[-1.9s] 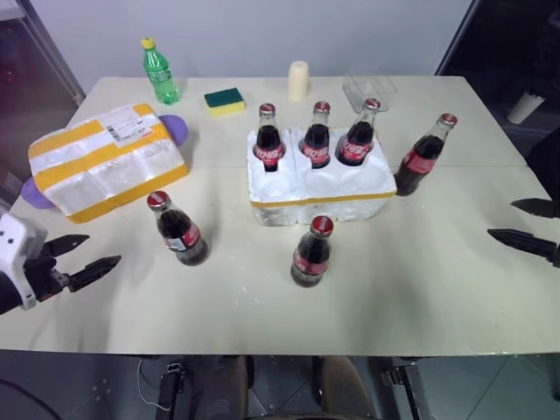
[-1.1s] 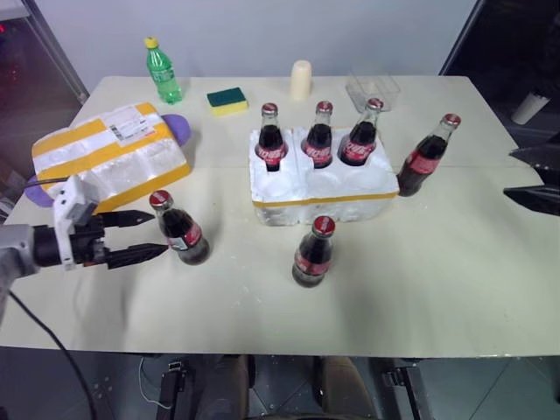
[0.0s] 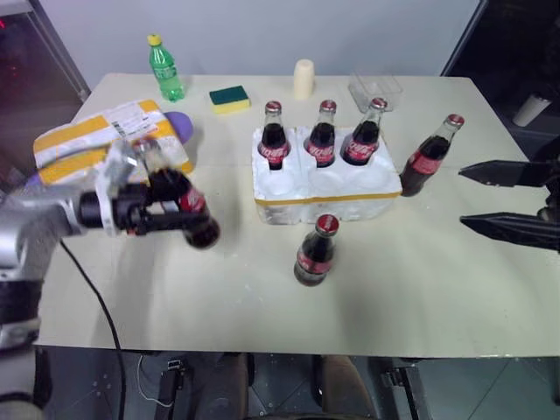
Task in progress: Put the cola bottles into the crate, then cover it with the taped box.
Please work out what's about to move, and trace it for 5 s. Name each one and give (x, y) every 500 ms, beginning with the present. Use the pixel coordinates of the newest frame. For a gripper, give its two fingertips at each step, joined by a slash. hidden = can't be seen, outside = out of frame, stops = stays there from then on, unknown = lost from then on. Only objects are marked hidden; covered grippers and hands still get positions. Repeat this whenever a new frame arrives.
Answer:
glass cola bottle: (181, 198) (249, 149) (274, 167) stops
glass cola bottle: (312, 254) (312, 254) (312, 254) (312, 254) (312, 254) (312, 254) (322, 247) (333, 197) (326, 169) stops
left gripper: (191, 189)/(208, 219) (260, 148)/(273, 173) (282, 160)/(291, 189) (254, 137)/(258, 173) (238, 205)/(233, 251) (242, 218)/(238, 266) (246, 214)/(243, 260) (251, 202)/(251, 247) (253, 188)/(258, 232) (276, 176)/(284, 220) (293, 168)/(301, 213)
right gripper: (458, 172)/(458, 219) (456, 180)/(448, 223) (449, 190)/(433, 228) (411, 208)/(395, 246) (347, 233)/(336, 275) (319, 237)/(306, 277) (321, 233)/(307, 266) (331, 187)/(313, 217) (321, 159)/(306, 186) (399, 163)/(371, 182) (457, 164)/(419, 177)

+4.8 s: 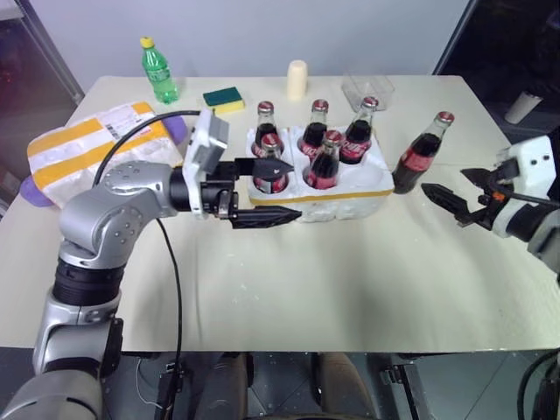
glass cola bottle: (423, 157) (423, 157) (414, 155) (400, 151) (385, 147) (374, 158) (372, 165) stops
white foam box with yellow tape: (109, 162) (109, 162) (109, 162) (109, 162) (109, 162) (109, 162) (109, 162) (111, 160) (124, 150) (125, 149) (134, 157)
left gripper: (294, 168)/(303, 213) (289, 169)/(298, 214) (284, 168)/(293, 212) (281, 164)/(290, 208) (277, 161)/(288, 205) (224, 157)/(244, 198) (124, 165)/(148, 195) (36, 185)/(50, 199) (68, 170)/(75, 180) (71, 169)/(77, 178) (77, 178)/(83, 188)
right gripper: (460, 171)/(421, 185) (443, 155)/(410, 169) (422, 149)/(394, 163) (403, 147)/(377, 163) (384, 145)/(360, 163) (395, 129)/(371, 151) (419, 114)/(395, 142) (426, 128)/(408, 162) (439, 129)/(416, 163) (441, 133)/(417, 166) (437, 145)/(415, 181)

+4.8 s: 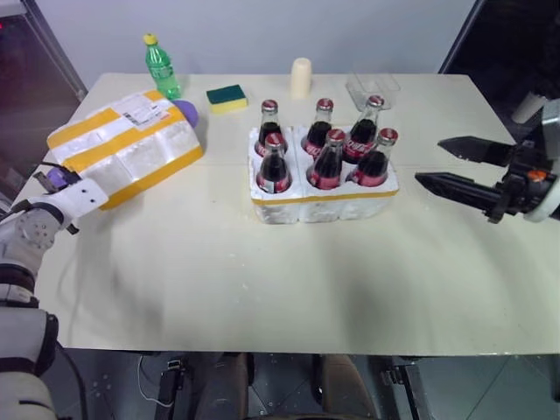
white foam box with yellow tape: (126, 148) (146, 171) (147, 173) (157, 165) (164, 160) (172, 158) (181, 155) (176, 147) (222, 21) (336, 98) (332, 138)
left gripper: (72, 167)/(79, 178) (84, 194)/(90, 204) (84, 194)/(90, 205) (93, 186)/(98, 195) (102, 183)/(107, 192) (113, 180)/(118, 189) (123, 176)/(130, 186) (122, 172)/(127, 181) (132, 35)/(137, 45) (245, 89)/(246, 99) (245, 140)/(246, 151)
right gripper: (437, 143)/(414, 176) (436, 149)/(417, 189) (425, 163)/(411, 207) (425, 165)/(410, 207) (428, 163)/(411, 205) (429, 162)/(411, 203) (430, 160)/(411, 201) (427, 162)/(407, 204) (435, 165)/(415, 205) (432, 170)/(410, 207) (436, 164)/(412, 200)

